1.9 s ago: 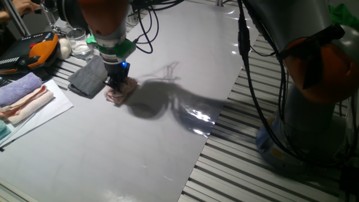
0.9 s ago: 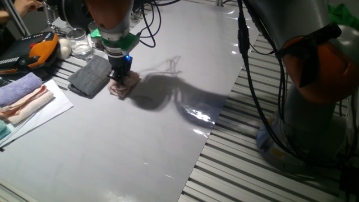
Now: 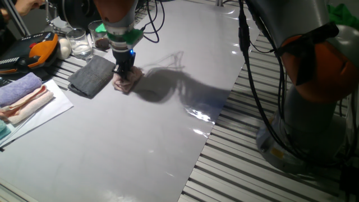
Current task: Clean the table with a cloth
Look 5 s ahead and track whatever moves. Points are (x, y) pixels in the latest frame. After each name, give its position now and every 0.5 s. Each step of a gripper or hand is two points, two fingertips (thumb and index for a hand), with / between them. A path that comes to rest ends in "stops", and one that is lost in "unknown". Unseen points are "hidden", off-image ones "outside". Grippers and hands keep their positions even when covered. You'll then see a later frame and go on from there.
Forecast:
pink cloth: (128, 80) (131, 76) (132, 74) (129, 76) (127, 79) (124, 83) (122, 86) (121, 89) (119, 91) (118, 94) (115, 98)
human hand: (35, 7)/(44, 2) (36, 6)/(45, 2) (36, 6)/(45, 1) (36, 6)/(44, 2) (35, 8)/(44, 3) (34, 9)/(43, 5) (33, 10)/(41, 6) (32, 11)/(40, 7) (31, 11)/(38, 8) (29, 12)/(37, 9) (27, 12)/(36, 10)
gripper: (124, 79)/(127, 76) (127, 75)/(130, 73) (129, 74)/(131, 71) (125, 77)/(128, 75) (123, 80)/(125, 78) (120, 85)/(123, 82) (118, 86)/(121, 83) (116, 88)/(119, 86) (115, 91)/(118, 88) (113, 94)/(116, 91) (111, 97)/(114, 94)

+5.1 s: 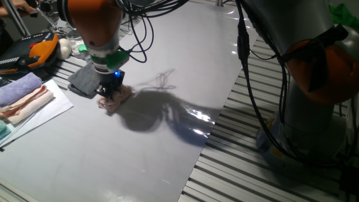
pink cloth: (115, 99) (114, 101) (112, 102) (111, 104) (109, 107) (108, 109) (112, 107) (118, 104) (122, 101) (126, 97) (130, 94)
human hand: (26, 12)/(35, 11) (25, 12)/(34, 11) (24, 13)/(33, 12) (22, 13)/(31, 12) (20, 14)/(29, 13) (19, 15)/(27, 14) (22, 15)/(31, 14) (25, 15)/(34, 13) (27, 15)/(37, 13) (30, 15)/(39, 12) (33, 13)/(43, 10)
gripper: (111, 97)/(114, 95) (108, 100)/(112, 97) (108, 101)/(111, 98) (107, 103)/(110, 100) (104, 106)/(108, 103) (103, 109)/(107, 106) (108, 107)/(112, 104) (113, 104)/(117, 101) (118, 99)/(121, 96) (122, 98)/(125, 95) (126, 94)/(129, 91)

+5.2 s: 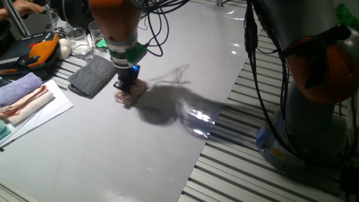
pink cloth: (131, 92) (133, 89) (133, 85) (131, 83) (130, 81) (127, 81) (124, 83) (122, 86) (120, 88) (124, 84) (128, 79)
gripper: (127, 92)/(130, 89) (129, 88)/(132, 85) (130, 85)/(132, 82) (128, 83)/(131, 80) (126, 82)/(129, 79) (124, 81)/(127, 78) (120, 82)/(122, 79) (117, 84)/(119, 81) (115, 87)/(118, 85) (120, 84)/(122, 82) (124, 78)/(127, 76)

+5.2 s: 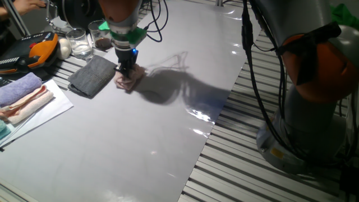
pink cloth: (130, 77) (136, 74) (142, 71) (144, 70) (140, 69) (137, 69) (140, 70) (141, 72) (141, 76) (141, 81) (137, 84)
gripper: (126, 77)/(128, 74) (132, 73)/(134, 70) (140, 70)/(142, 67) (141, 71)/(143, 68) (138, 70)/(140, 67) (132, 69)/(134, 66) (135, 70)/(137, 67) (140, 71)/(142, 69) (139, 75)/(142, 72) (139, 78)/(142, 76) (136, 82)/(139, 79)

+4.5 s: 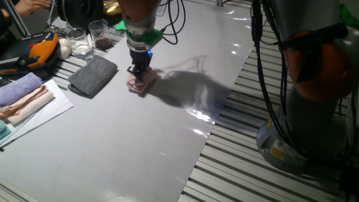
pink cloth: (141, 81) (137, 84) (131, 85) (126, 86) (122, 89) (119, 91) (118, 88) (119, 82) (122, 77) (127, 71) (133, 67)
human hand: (39, 9)/(50, 6) (37, 10)/(48, 7) (35, 10)/(45, 7) (33, 10)/(42, 7) (31, 11)/(39, 8) (29, 11)/(36, 9) (28, 10)/(36, 7) (28, 8)/(36, 5) (27, 7)/(35, 3) stops
gripper: (139, 79)/(141, 76) (135, 82)/(138, 80) (127, 85)/(130, 82) (122, 82)/(125, 79) (118, 83)/(121, 81) (114, 89)/(118, 87) (115, 84)/(118, 82) (117, 80)/(120, 77) (119, 78)/(122, 75) (124, 73)/(127, 70) (130, 65)/(133, 63)

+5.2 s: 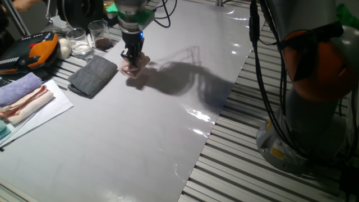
pink cloth: (135, 65) (139, 69) (142, 71) stops
human hand: (25, 7)/(34, 1) (27, 8)/(36, 2) (28, 9)/(38, 2) (29, 9)/(38, 2) (27, 8)/(36, 2) (24, 7)/(32, 1) (22, 7)/(29, 2) (19, 8)/(27, 2) (19, 10)/(25, 4) (19, 12)/(22, 7) outside
gripper: (132, 66)/(135, 64) (137, 69)/(139, 66) (140, 71)/(143, 68) (137, 72)/(145, 65) (134, 70)/(144, 61) (131, 66)/(139, 59) (129, 64)/(132, 61) (124, 66)/(124, 66) (119, 70)/(119, 70) (120, 68)/(120, 68) (121, 64)/(121, 64)

